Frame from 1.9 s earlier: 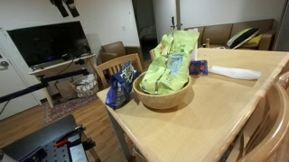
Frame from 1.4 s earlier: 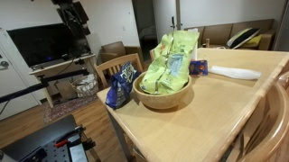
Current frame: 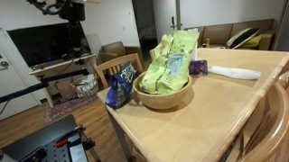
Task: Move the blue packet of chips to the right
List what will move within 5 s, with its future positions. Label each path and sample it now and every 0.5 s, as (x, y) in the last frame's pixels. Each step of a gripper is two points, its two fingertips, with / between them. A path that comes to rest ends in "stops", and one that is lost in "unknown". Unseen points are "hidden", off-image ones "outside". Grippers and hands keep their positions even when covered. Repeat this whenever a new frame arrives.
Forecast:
gripper: (79, 57)/(77, 49) (70, 55)/(74, 41) (68, 53)/(73, 38) (73, 58)/(77, 45) (91, 63)/(95, 50) (104, 68)/(107, 55) (108, 76)/(113, 64) (104, 82)/(110, 70) (101, 78)/(108, 66) (110, 76)/(116, 63) (114, 83)/(120, 71)

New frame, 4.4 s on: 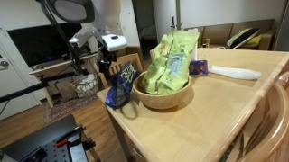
gripper: (108, 75)/(115, 62) (114, 82)/(120, 69) (113, 86)/(119, 74) (109, 87)/(116, 74) (121, 78)/(126, 65) (119, 82)/(125, 69) (119, 81)/(125, 68) (127, 82)/(135, 68) (129, 95)/(139, 81) (129, 99)/(139, 85) (129, 94)/(138, 81)

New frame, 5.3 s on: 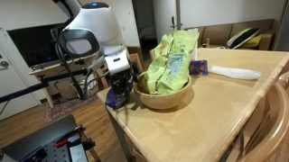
blue chip bag: (121, 86) (121, 86) (121, 86) (121, 86) (123, 80) (126, 71) (128, 63) (132, 63) (134, 70) (135, 75) (135, 76)
gripper: (127, 96)/(137, 83) (122, 94)/(132, 81) (123, 90)/(131, 81) (127, 85)/(128, 83) (134, 66)/(134, 66) (139, 42)/(139, 42) (147, 32)/(147, 31) (156, 25)/(156, 25) (159, 32)/(159, 32) (161, 34)/(160, 34) (160, 35)/(160, 34)

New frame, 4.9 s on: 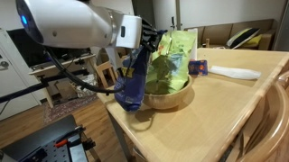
blue chip bag: (135, 76) (134, 76) (131, 76) (128, 74) (124, 71) (122, 70) (122, 70) (120, 71) (115, 71) (116, 71) (119, 71)
gripper: (161, 34)/(160, 34) (159, 34)/(159, 34) (147, 33)/(147, 33) (137, 31)/(137, 31) (130, 33)/(130, 32) (126, 34)/(126, 34) (127, 34)/(127, 33) (127, 34)/(127, 34) (117, 39)/(117, 39) (115, 39)/(115, 39) (120, 38)/(120, 38)

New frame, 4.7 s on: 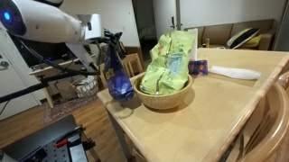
blue chip bag: (117, 71) (120, 71) (116, 73) (111, 74) (112, 76) (118, 80) (123, 83) (125, 86) stops
gripper: (118, 38)/(117, 38) (121, 38)/(121, 38) (115, 41)/(115, 40) (109, 43)/(109, 43) (112, 47)/(112, 47) (119, 49)/(119, 49) (133, 49)/(133, 49) (141, 57)/(140, 56) (145, 64)/(136, 56) (144, 65)/(132, 54) (139, 51)/(126, 42)

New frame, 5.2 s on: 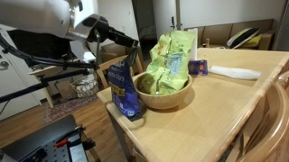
gripper: (137, 43)/(123, 35) (130, 23)/(115, 19) (111, 30)/(103, 26) (100, 44)/(100, 44) (100, 60)/(100, 60) (103, 65)/(103, 65) (105, 71)/(105, 71) (109, 71)/(109, 71) (121, 66)/(121, 66) (125, 66)/(125, 66) (129, 63)/(129, 62)

